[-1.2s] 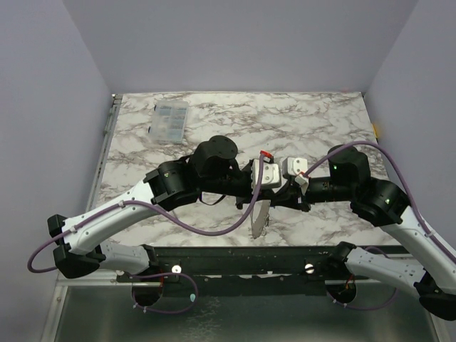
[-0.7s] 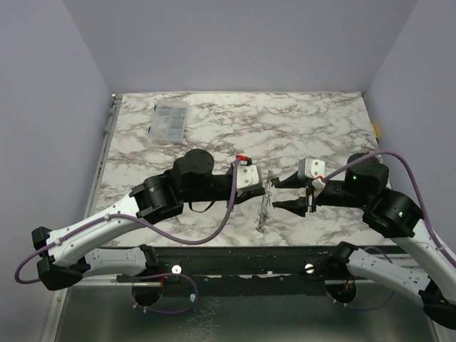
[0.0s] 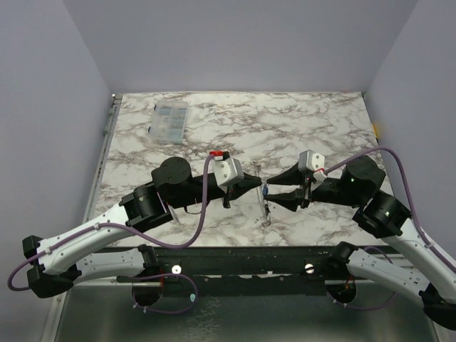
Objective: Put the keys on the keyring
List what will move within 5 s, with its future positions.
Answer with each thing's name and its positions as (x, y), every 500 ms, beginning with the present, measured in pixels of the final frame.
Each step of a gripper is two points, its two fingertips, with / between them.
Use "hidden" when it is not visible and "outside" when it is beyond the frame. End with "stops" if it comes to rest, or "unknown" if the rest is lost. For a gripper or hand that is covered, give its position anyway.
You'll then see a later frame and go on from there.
large flat metal keyring: (261, 194) (254, 192) (255, 193) (258, 192) (256, 199) (259, 201) (261, 199) (265, 194) (264, 197) (245, 182) (211, 155)
key with blue tag: (265, 190) (264, 188) (263, 190) (262, 192) (263, 189) (264, 185) (266, 180) (267, 178) (270, 176) hidden (223, 148)
key with black tag: (268, 209) (261, 211) (256, 210) (250, 208) (262, 210) (271, 210) (273, 208) (272, 206) (267, 208) (246, 192) (211, 166)
robot's left gripper: (262, 181)/(262, 181) (261, 180)/(261, 180) (261, 179)/(261, 179) (261, 178)/(261, 178) (260, 180)/(260, 180) (260, 180)/(260, 180) (260, 183)/(260, 183) (261, 181)/(261, 181) (251, 171)/(261, 192) (202, 169)/(226, 188) (172, 169)/(199, 181)
robot's right gripper: (264, 196)/(266, 182) (262, 188)/(262, 186) (259, 192)/(259, 191) (259, 193)/(259, 192) (262, 189)/(262, 188) (263, 185)/(263, 185) (264, 181)/(265, 180) (266, 178)/(266, 178) (268, 175)/(269, 174) (251, 170)/(252, 170) (214, 136)/(215, 136)

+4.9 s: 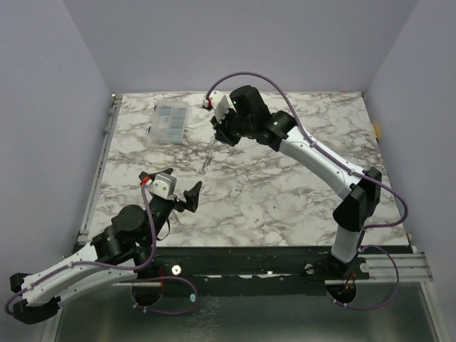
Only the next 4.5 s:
large flat metal keyring: (210, 151) (216, 176) (223, 182) stops
key with blue tag: (220, 140) (240, 188) (253, 190) (257, 193) stops
key with black tag: (209, 161) (221, 190) hidden hidden (251, 168) stops
robot's left gripper: (173, 169)/(201, 181) (171, 169)/(199, 180) (171, 169)/(199, 180) (170, 169)/(198, 180) (175, 170)/(203, 182) (177, 173)/(204, 184) (159, 168)/(186, 172) (143, 170)/(167, 168) (151, 159)/(174, 158) unknown
robot's right gripper: (216, 137)/(217, 137) (239, 194)/(240, 193) (250, 189)/(250, 188) (261, 203)/(271, 188) (266, 179)/(288, 172) (275, 172)/(298, 171) (277, 177)/(300, 174) (280, 168)/(304, 167) (284, 167)/(308, 166) unknown

